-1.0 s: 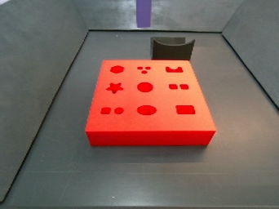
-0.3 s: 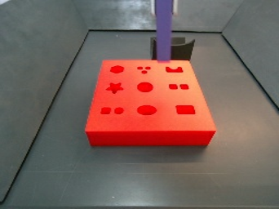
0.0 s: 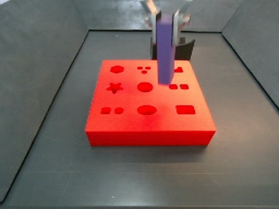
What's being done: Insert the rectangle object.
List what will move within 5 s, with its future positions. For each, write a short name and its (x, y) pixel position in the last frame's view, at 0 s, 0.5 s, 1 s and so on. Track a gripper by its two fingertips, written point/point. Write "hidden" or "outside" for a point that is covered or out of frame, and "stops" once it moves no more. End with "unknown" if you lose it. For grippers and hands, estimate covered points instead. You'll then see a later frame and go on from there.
purple rectangular peg: (166, 49) (169, 59) (172, 67) (162, 69) (158, 72) (165, 76) (181, 76) (187, 79) (193, 82) (192, 84) (192, 86)
gripper: (177, 41)/(154, 40) (179, 52)/(158, 48) (181, 62)/(164, 55) (167, 67)/(157, 57) (157, 70)/(153, 58) (163, 74)/(162, 62) (180, 76)/(180, 64) (185, 81)/(185, 69) (194, 83)/(192, 70) (199, 84)/(194, 71) (196, 87)/(190, 73)

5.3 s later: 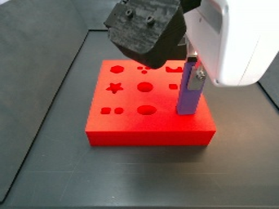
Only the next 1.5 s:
purple rectangular peg: (191, 87) (187, 92) (186, 97) (188, 99)
red board with shaped holes: (148, 100) (147, 99) (148, 96) (152, 94)
gripper: (194, 89)/(188, 75) (189, 93)/(185, 80) (187, 103)/(185, 90) (189, 104)/(188, 91)

